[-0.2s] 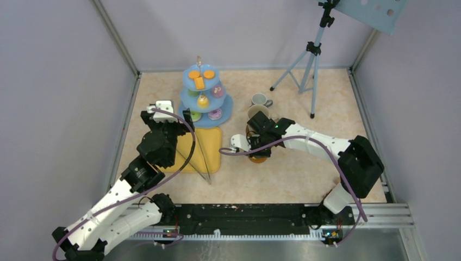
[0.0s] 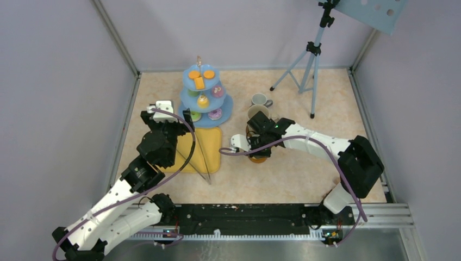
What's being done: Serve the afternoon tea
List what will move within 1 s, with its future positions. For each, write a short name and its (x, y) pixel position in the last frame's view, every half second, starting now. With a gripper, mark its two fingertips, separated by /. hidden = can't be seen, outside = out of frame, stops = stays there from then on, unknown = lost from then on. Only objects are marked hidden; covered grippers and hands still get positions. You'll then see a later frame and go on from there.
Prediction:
robot's right gripper: (256, 157)/(256, 156) (256, 162)/(254, 144) (264, 137)/(274, 114)

